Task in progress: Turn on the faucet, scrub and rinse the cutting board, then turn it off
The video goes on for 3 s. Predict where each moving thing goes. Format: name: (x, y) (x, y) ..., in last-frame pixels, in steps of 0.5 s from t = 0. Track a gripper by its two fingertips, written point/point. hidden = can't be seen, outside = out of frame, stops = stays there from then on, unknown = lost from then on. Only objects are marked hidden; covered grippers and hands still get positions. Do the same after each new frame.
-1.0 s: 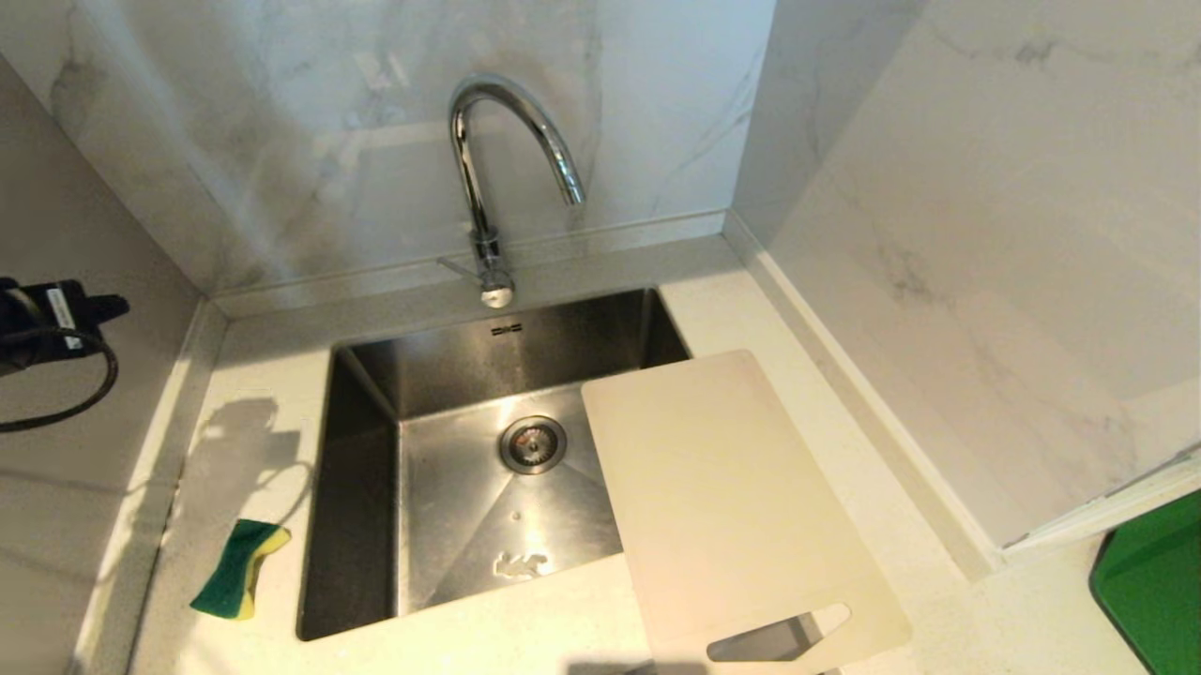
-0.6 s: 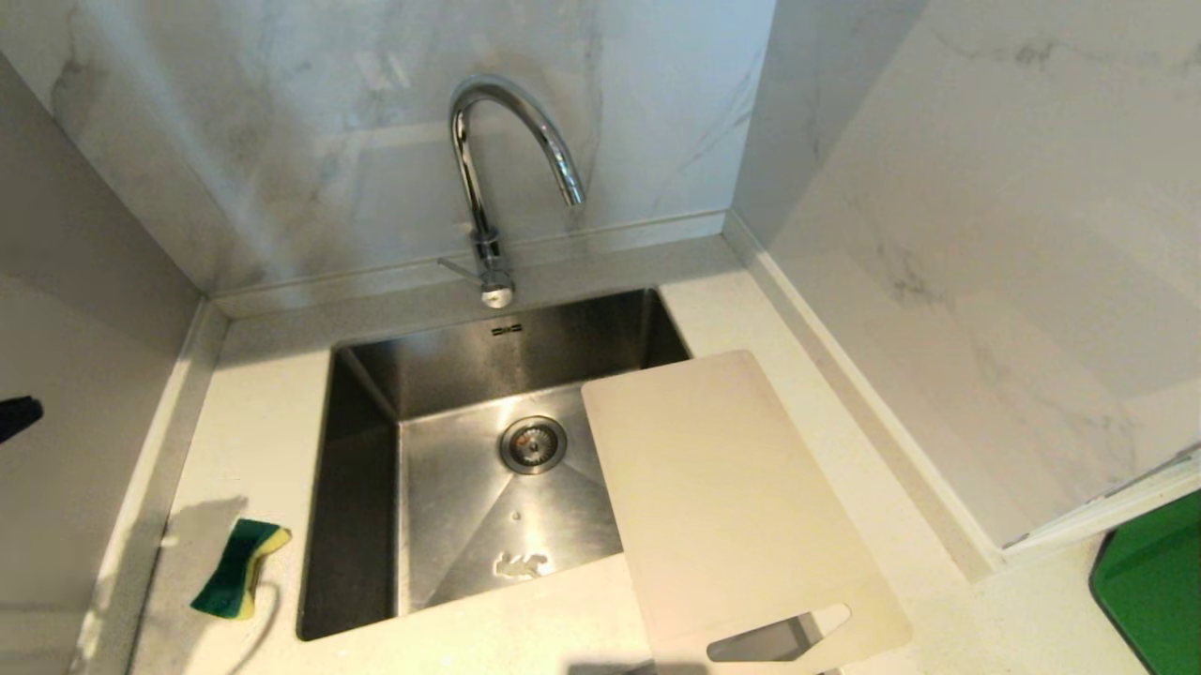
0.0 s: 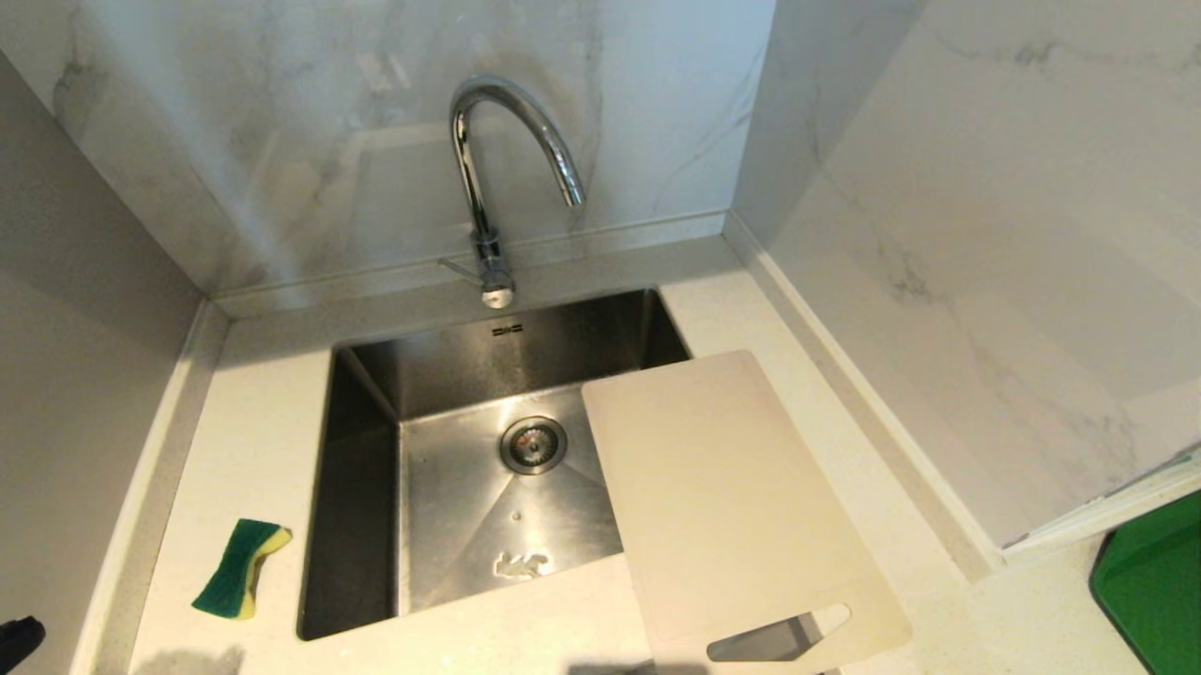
robot's left gripper: (21, 633)/(23, 633) outside outside outside stops

